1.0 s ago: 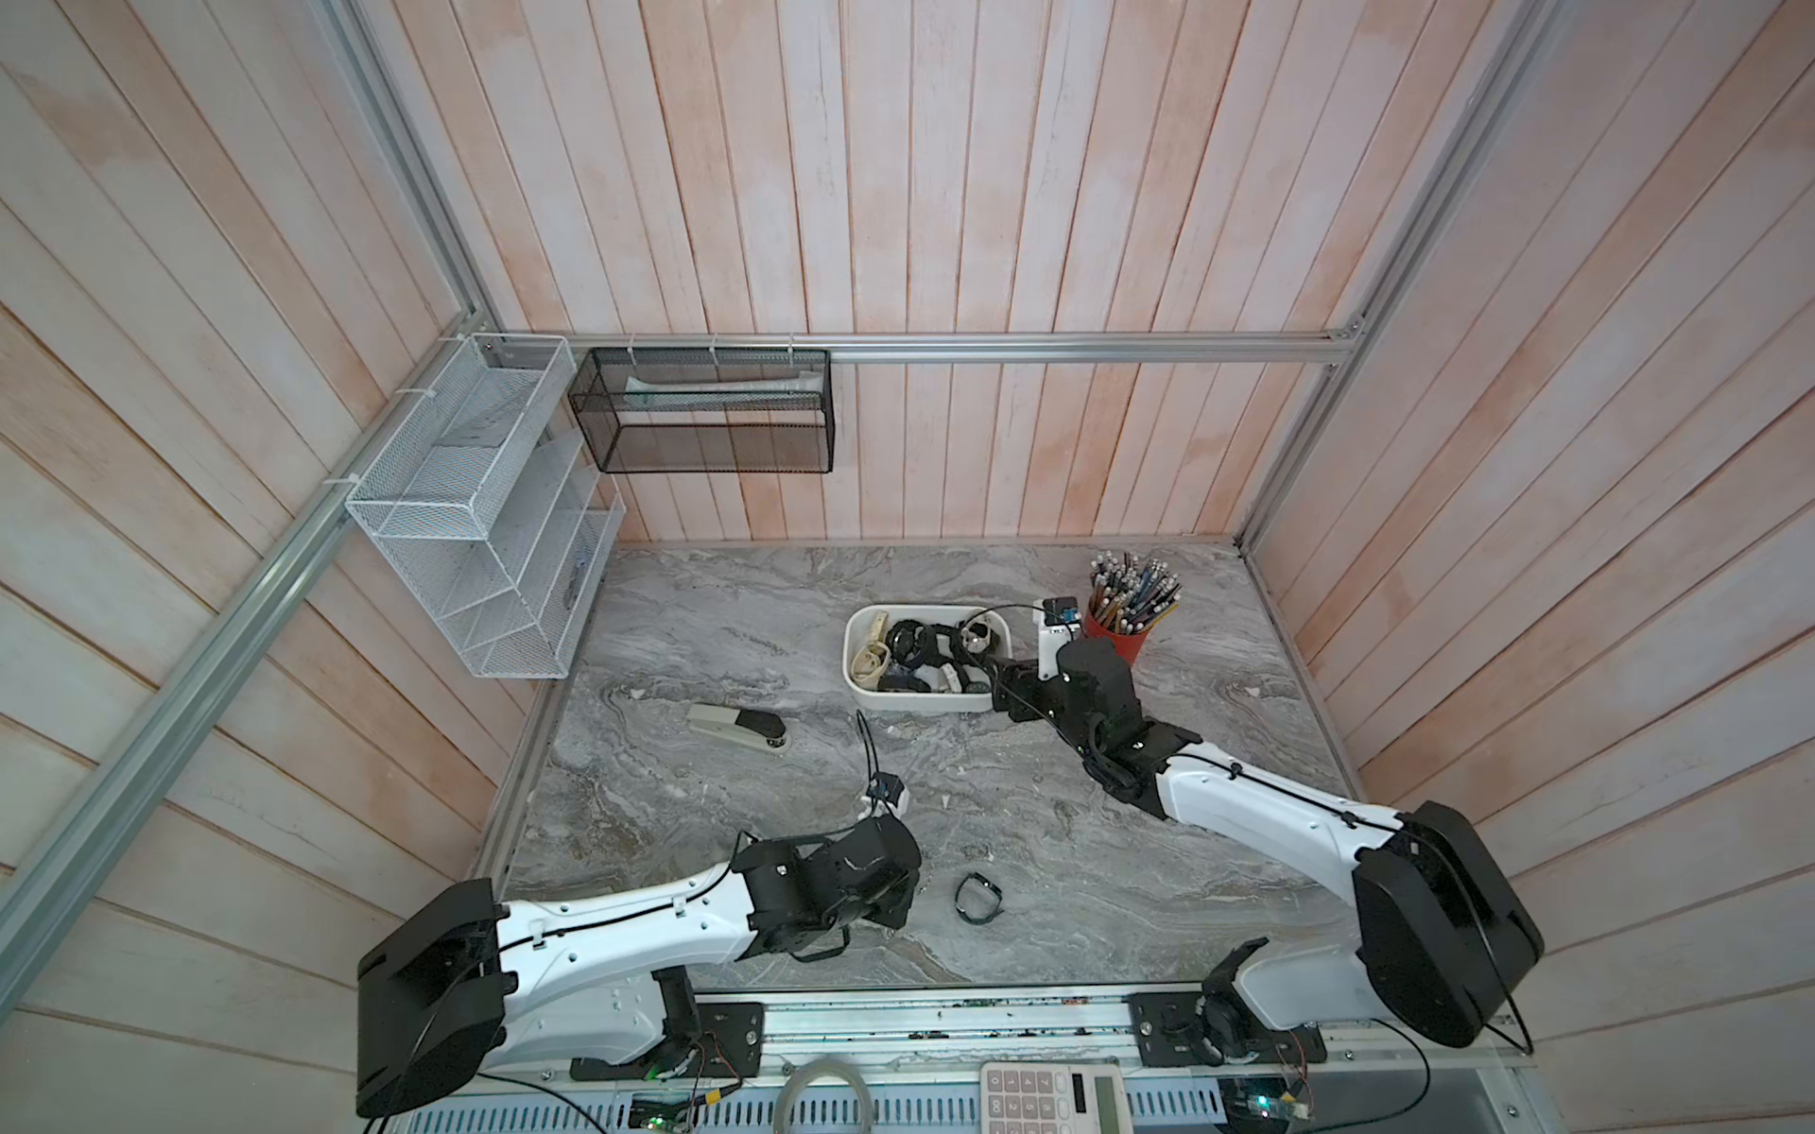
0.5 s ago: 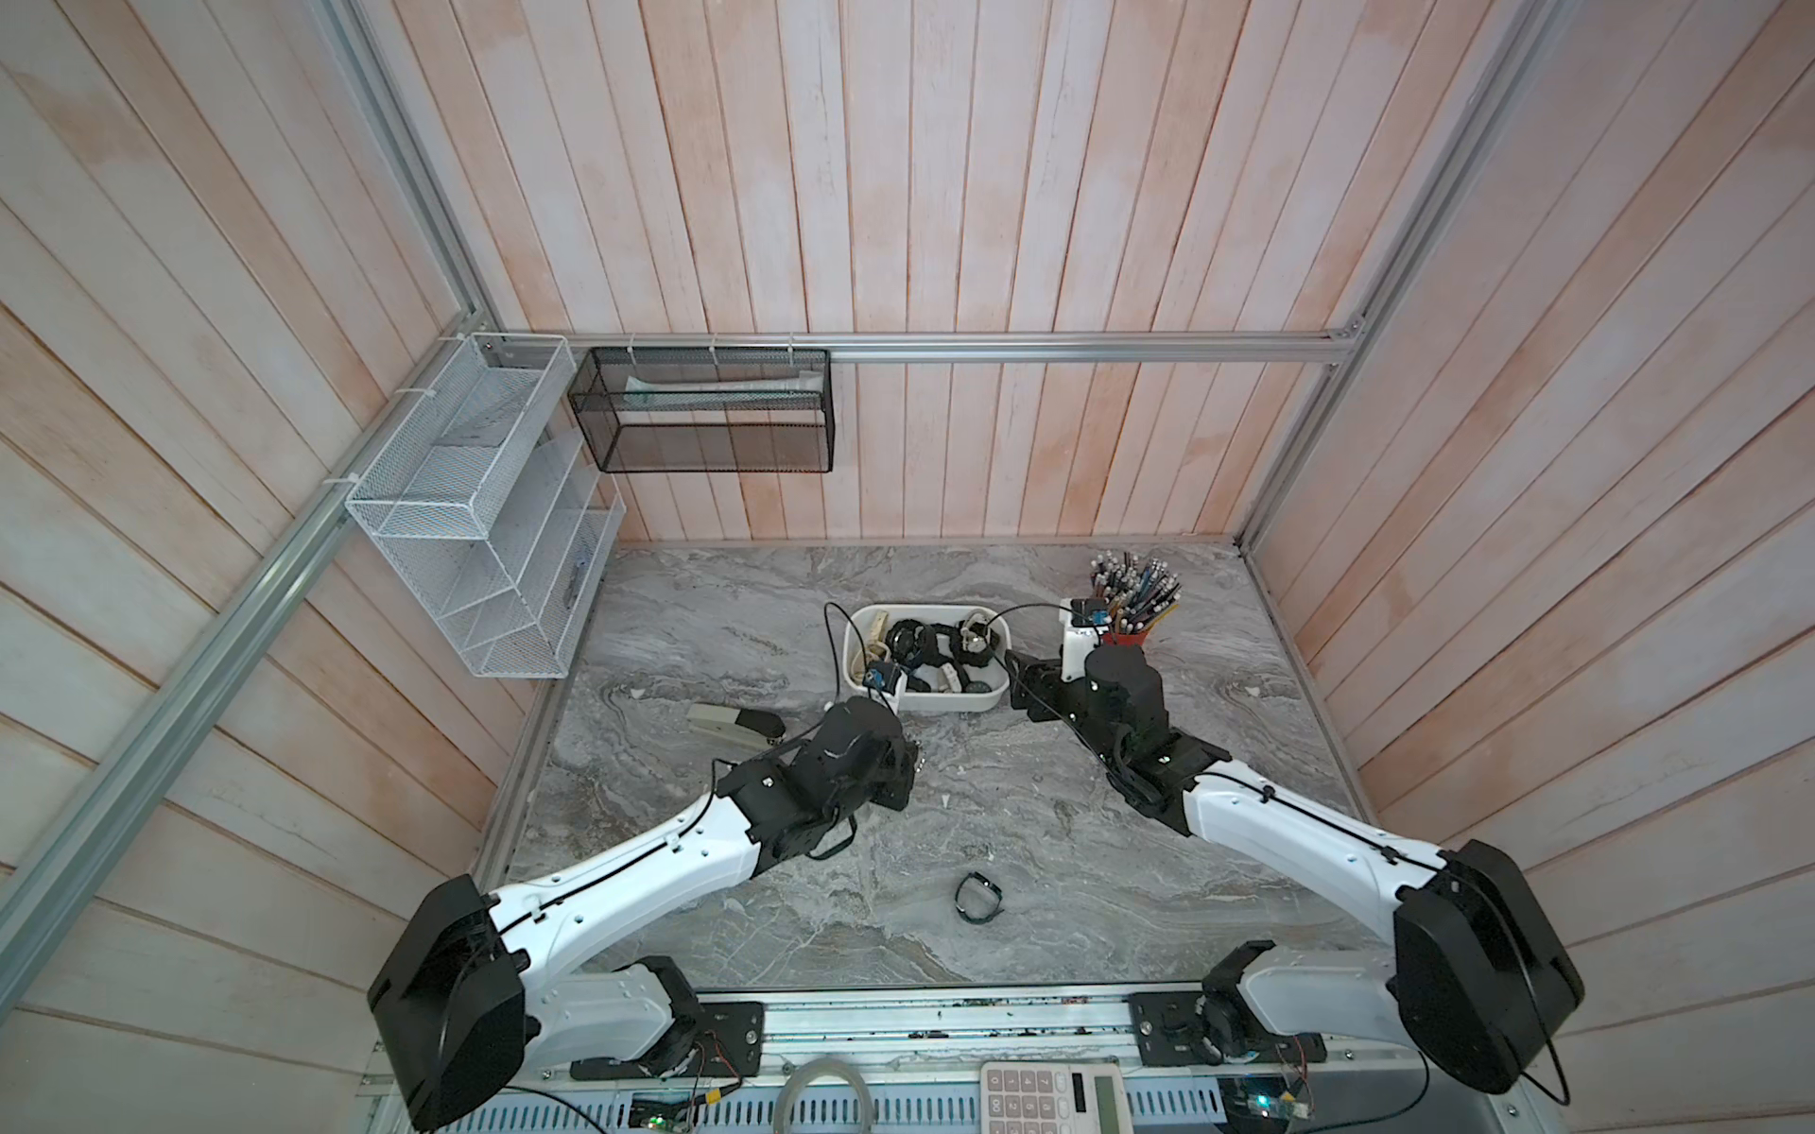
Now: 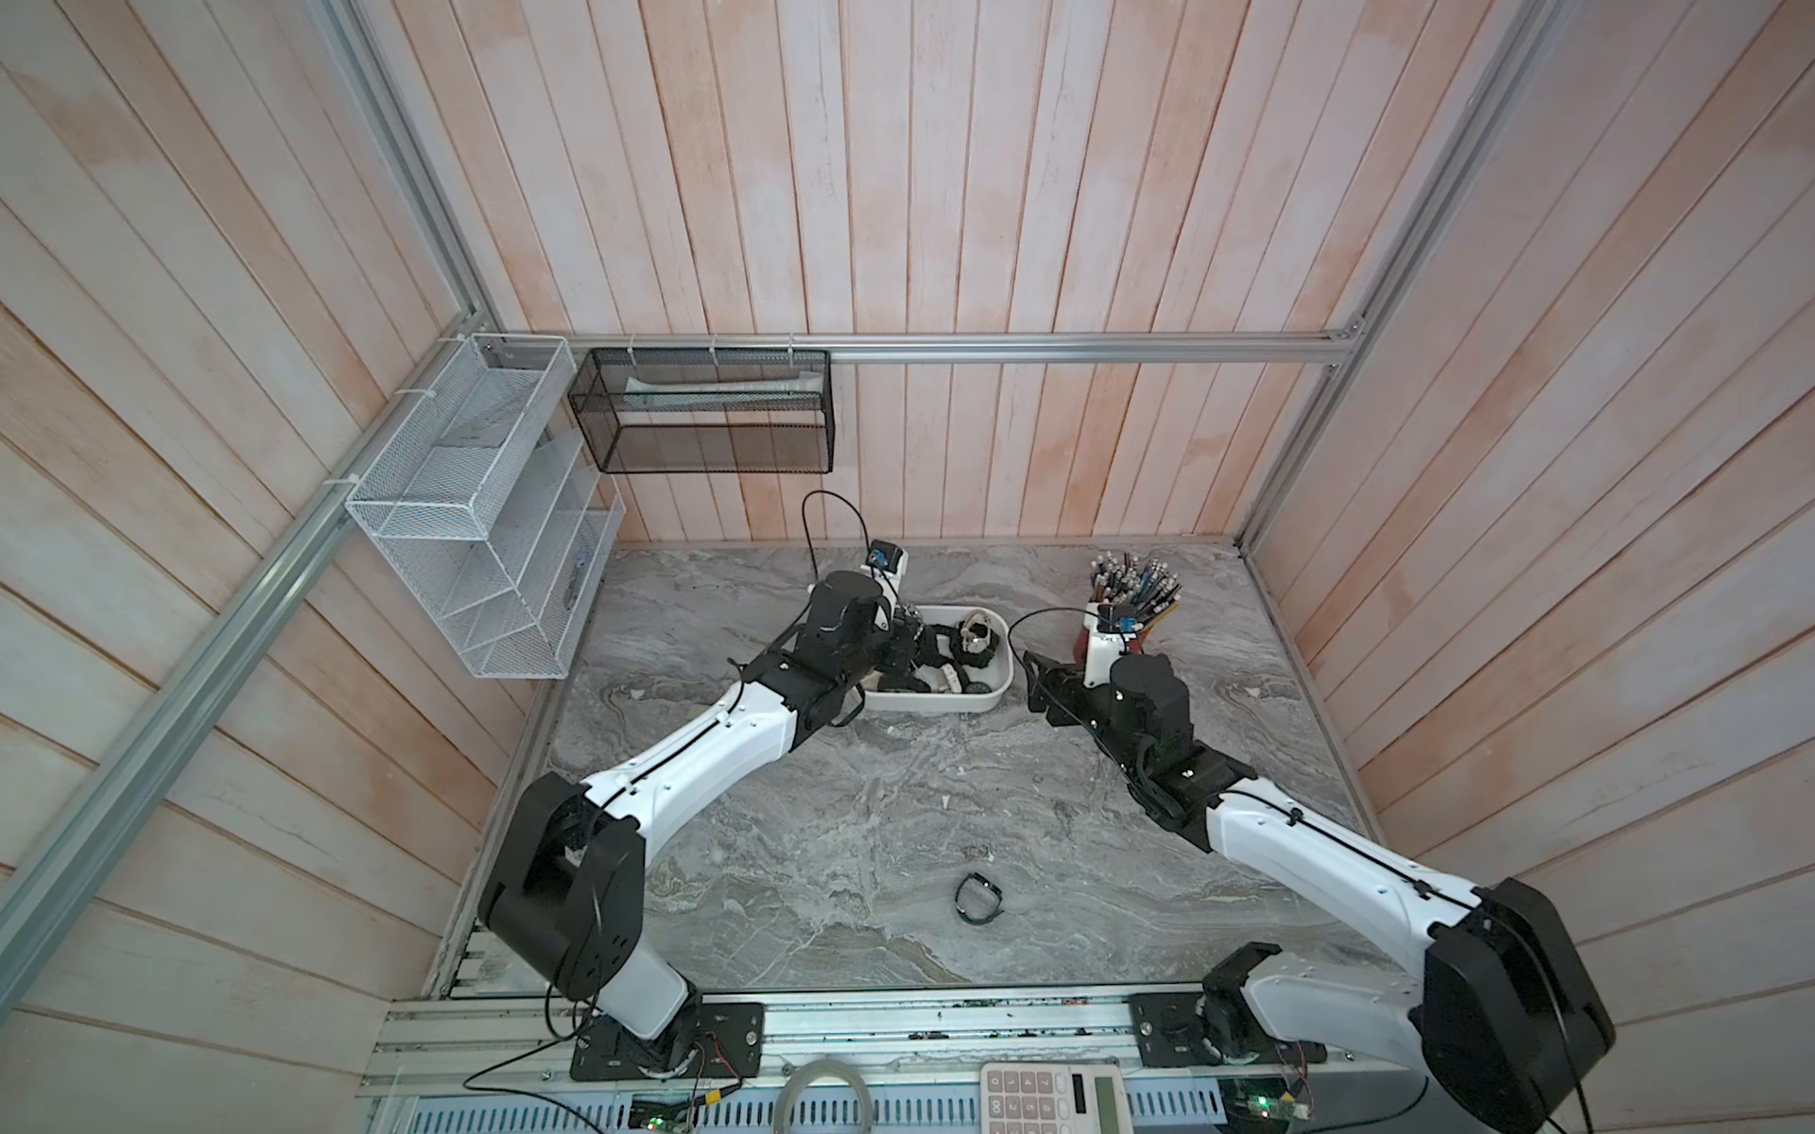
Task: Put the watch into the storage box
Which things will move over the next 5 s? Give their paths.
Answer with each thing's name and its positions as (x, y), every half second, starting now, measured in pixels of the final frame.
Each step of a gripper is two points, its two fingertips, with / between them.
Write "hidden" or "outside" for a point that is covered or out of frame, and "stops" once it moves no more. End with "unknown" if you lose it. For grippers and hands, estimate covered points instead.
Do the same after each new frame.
black wristwatch: (978, 899) (978, 899) (978, 899) (978, 899) (978, 899) (978, 899) hidden hidden hidden hidden (930, 646)
robot's left gripper: (902, 614)/(904, 614) (886, 594)/(888, 595) (883, 616)/(890, 617) (846, 599)/(907, 610) (803, 682)/(864, 689) (789, 698)/(852, 701) (774, 700)/(839, 700) (766, 704)/(831, 703) stops
robot's right gripper: (1025, 655)/(1077, 651) (1024, 666)/(1078, 663) (1023, 671)/(1077, 669) (1020, 670)/(1073, 667) (1002, 703)/(1049, 699) (960, 812)/(1002, 799) (947, 887)/(978, 874) (941, 907)/(964, 896) (949, 907)/(955, 904) (956, 823)/(958, 822) (964, 638)/(966, 637)

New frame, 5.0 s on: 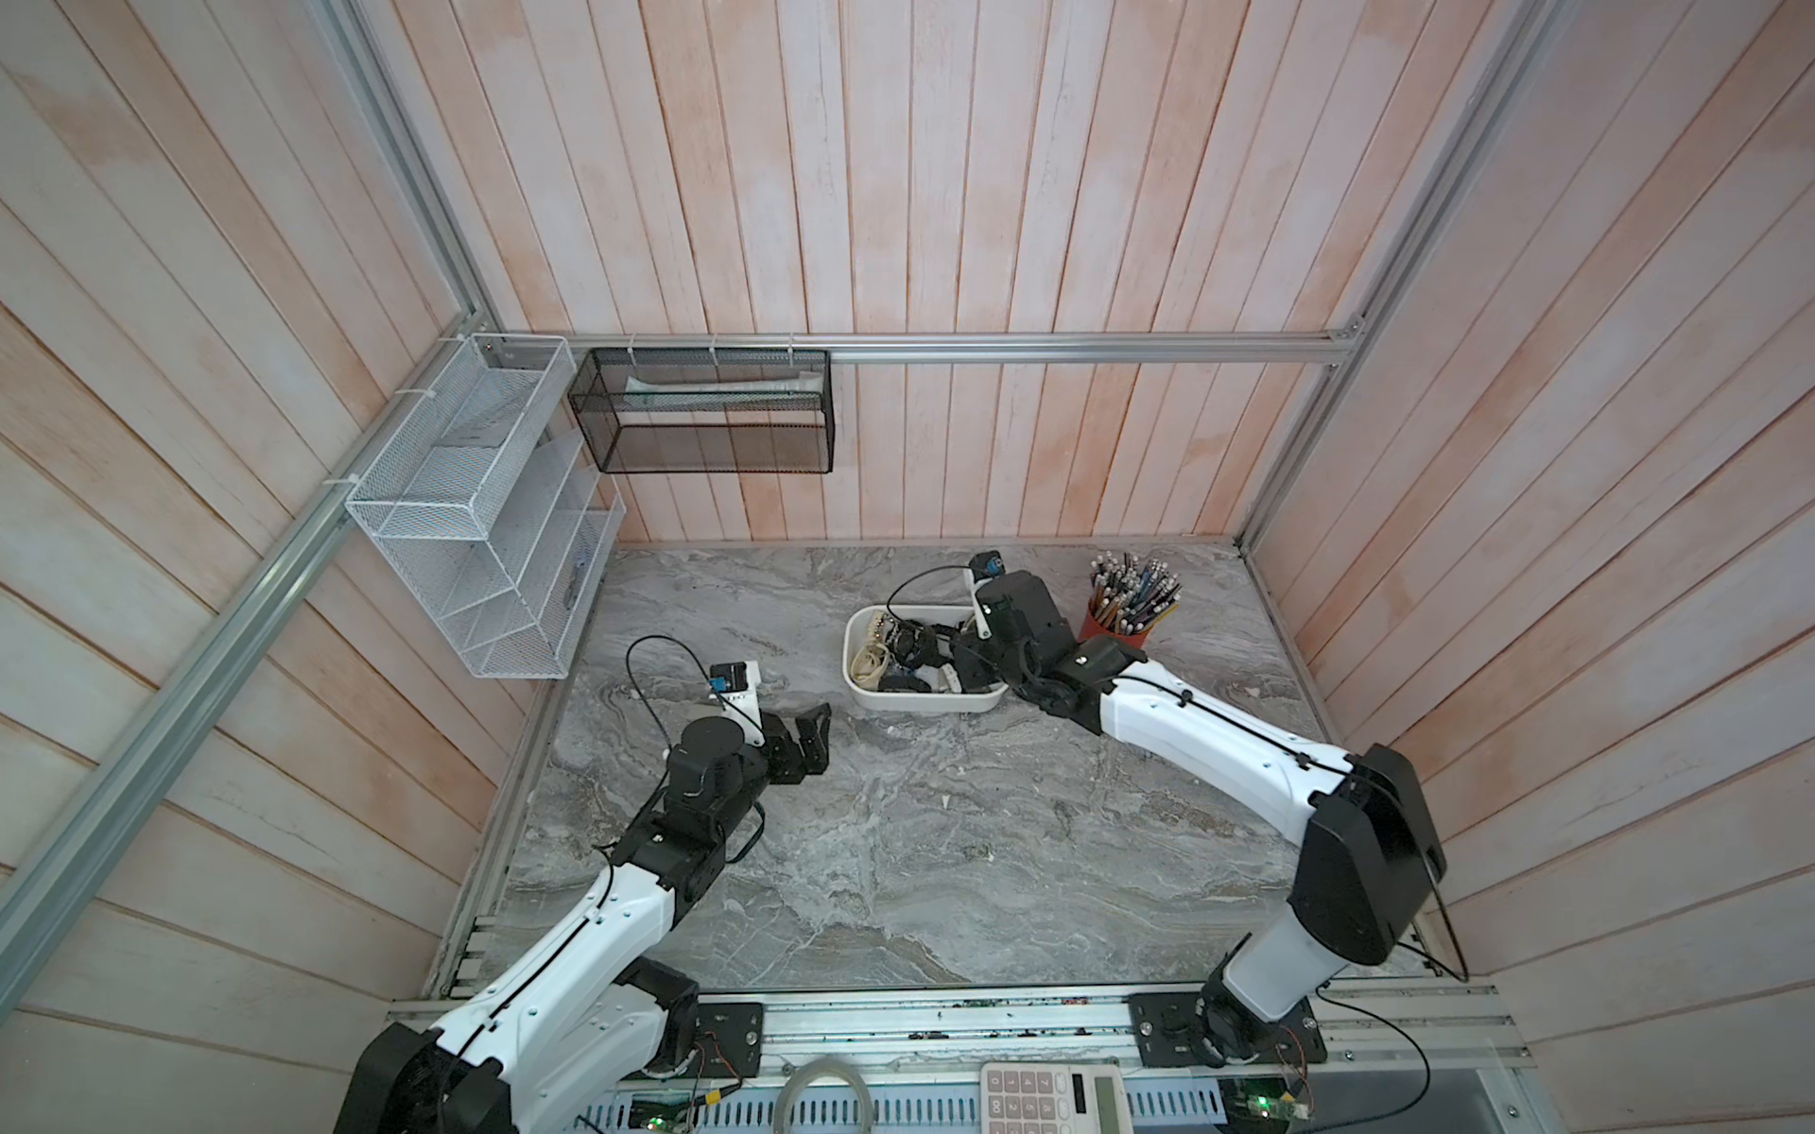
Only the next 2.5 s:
robot's left gripper: (763, 712)/(828, 709) (763, 711)/(828, 708) (762, 713)/(827, 710) (755, 708)/(821, 705) (684, 697)/(760, 683) (657, 713)/(730, 702)
robot's right gripper: (964, 638)/(966, 638) (942, 613)/(944, 613) (919, 621)/(951, 609) (986, 660)/(1046, 644) (1118, 668)/(1194, 672) (1177, 705)/(1251, 718)

